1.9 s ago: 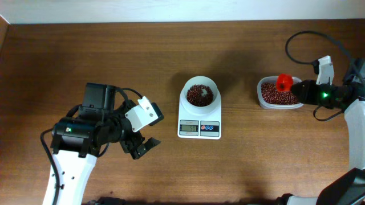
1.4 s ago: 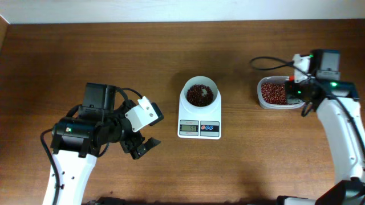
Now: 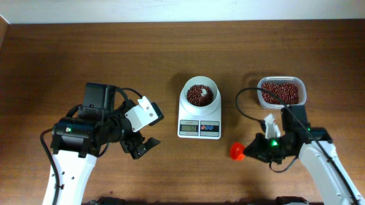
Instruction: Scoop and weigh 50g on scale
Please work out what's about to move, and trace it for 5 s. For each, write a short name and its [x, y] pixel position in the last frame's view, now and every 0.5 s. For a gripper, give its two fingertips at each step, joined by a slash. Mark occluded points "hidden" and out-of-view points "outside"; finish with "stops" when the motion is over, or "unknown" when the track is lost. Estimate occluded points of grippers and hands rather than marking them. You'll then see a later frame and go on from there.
orange measuring scoop: [246, 153] [240, 163] stops
robot's right gripper: [245, 151]/[246, 151] [242, 163]/[246, 165] [245, 163]/[267, 177] [255, 156]/[277, 175] [262, 130]/[286, 145] [262, 154]/[286, 170] [262, 144]/[287, 156] [265, 130]/[294, 128] [262, 125]/[291, 121] stops

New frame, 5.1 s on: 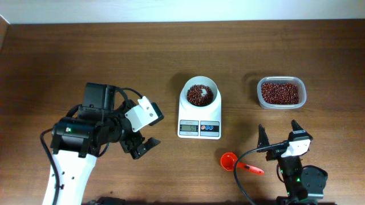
robot's left gripper: [144, 115]/[159, 142] [144, 115]/[159, 142] [143, 115]/[158, 144] [140, 142]/[160, 173] [139, 136]/[164, 160] [130, 124]/[158, 140] [124, 122]/[153, 133] [120, 121]/[150, 132] [120, 121]/[150, 132] [120, 121]/[150, 132] [108, 124]/[139, 126]

